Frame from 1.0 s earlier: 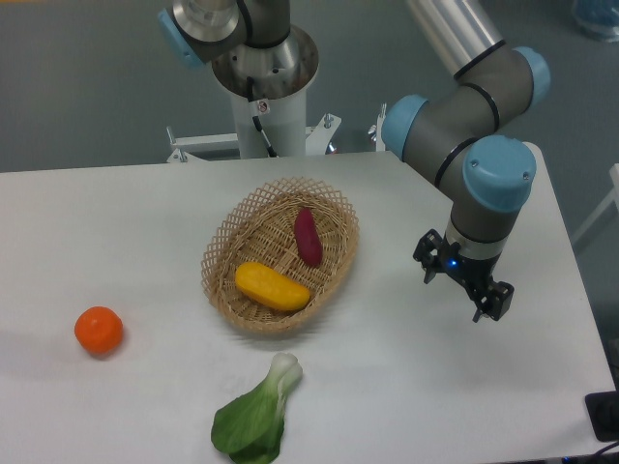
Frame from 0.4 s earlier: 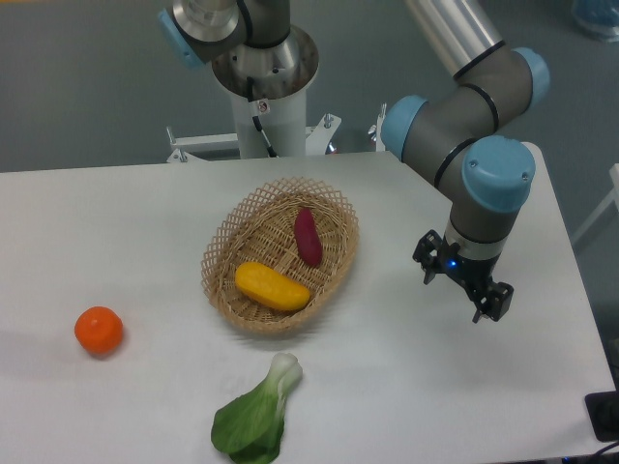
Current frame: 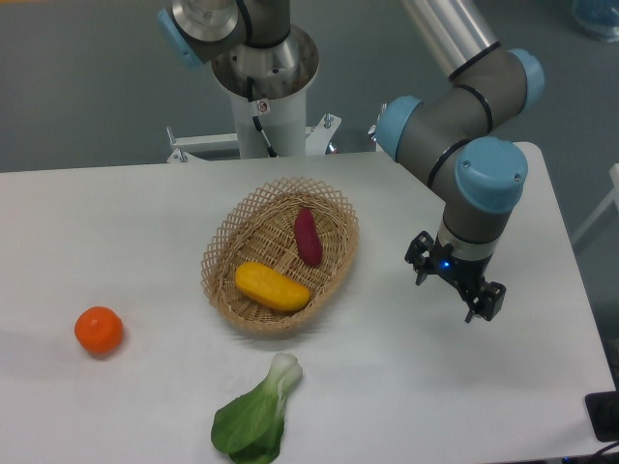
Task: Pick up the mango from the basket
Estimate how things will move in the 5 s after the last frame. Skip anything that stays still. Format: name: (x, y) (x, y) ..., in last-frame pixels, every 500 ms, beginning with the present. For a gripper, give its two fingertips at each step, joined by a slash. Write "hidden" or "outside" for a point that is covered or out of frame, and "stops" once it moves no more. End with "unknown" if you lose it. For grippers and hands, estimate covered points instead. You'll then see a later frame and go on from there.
yellow mango: (273, 286) (273, 286) (273, 286) (273, 286) (273, 286) (273, 286) (271, 286) (274, 285) (290, 279) (319, 275) (389, 279)
gripper: (469, 317)/(423, 282) (426, 320)/(381, 287) (334, 329)/(301, 289) (283, 308)/(264, 264) (266, 305)/(253, 260) (264, 304)/(254, 259) (266, 305)/(256, 262) (263, 301)/(257, 278) (270, 298)/(263, 278) (318, 292)/(305, 272) (397, 293)/(378, 276)

